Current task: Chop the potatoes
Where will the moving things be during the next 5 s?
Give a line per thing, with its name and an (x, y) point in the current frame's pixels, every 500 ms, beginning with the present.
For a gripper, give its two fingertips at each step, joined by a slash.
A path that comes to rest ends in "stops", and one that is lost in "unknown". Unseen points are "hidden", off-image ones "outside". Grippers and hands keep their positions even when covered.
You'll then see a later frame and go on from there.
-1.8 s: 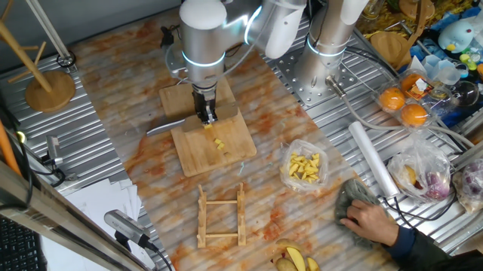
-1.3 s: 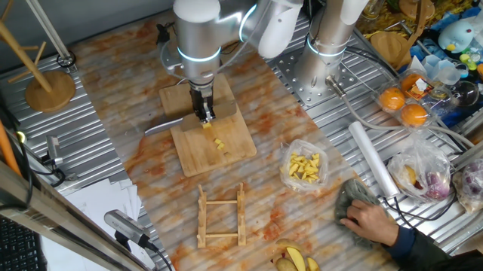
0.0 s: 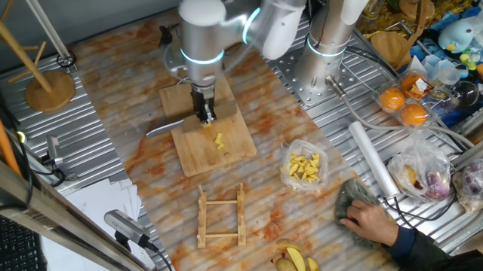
steel cleaver: (197, 120) (195, 117) (195, 115) (195, 114) (191, 114) (184, 114) (178, 114) (171, 114) (165, 114) (159, 114) (152, 114)
gripper: (204, 124)/(204, 124) (205, 119)/(205, 119) (203, 120)/(203, 120) (203, 119)/(203, 119) (206, 121)/(206, 121) (205, 124)/(205, 124) (201, 125)/(201, 125) (193, 126)/(193, 126) (179, 127)/(179, 127) (163, 127)/(163, 127) (146, 126)/(145, 126)

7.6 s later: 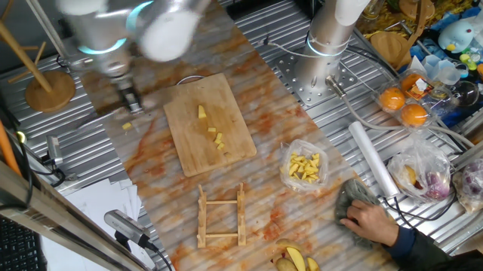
steel cleaver: (118, 114) (158, 103) (192, 101) (203, 100) (199, 100) (197, 101) (194, 106) stops
gripper: (145, 114)/(144, 114) (173, 110)/(173, 109) (206, 105)/(206, 105) (215, 104)/(215, 103) (212, 103)/(212, 103) (205, 106)/(205, 105) (202, 109)/(202, 109) stops

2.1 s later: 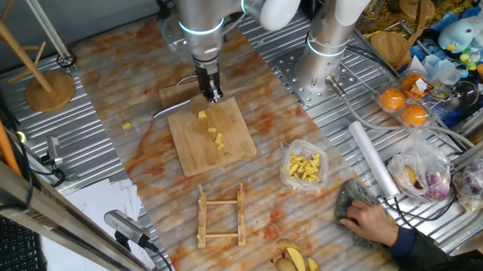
steel cleaver: (198, 100) (196, 102) (193, 107) stops
gripper: (211, 104)/(211, 103) (205, 106)/(205, 105) (202, 110)/(202, 110) stops

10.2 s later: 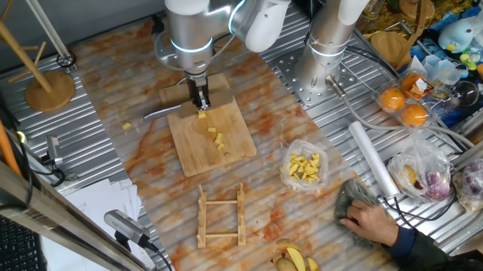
steel cleaver: (193, 105) (192, 99) (190, 96) (189, 94) (190, 95) (190, 96) (191, 96) (191, 89) stops
yellow potato strip: (202, 111) (200, 105) (199, 103) (199, 102) (199, 102) (200, 102) (201, 102) (198, 98) stops
gripper: (201, 111)/(201, 111) (200, 104)/(200, 104) (201, 96)/(201, 96) (197, 98)/(197, 98) (197, 100)/(197, 100) (196, 103)/(196, 103) (196, 103)/(196, 102) (197, 94)/(197, 94) stops

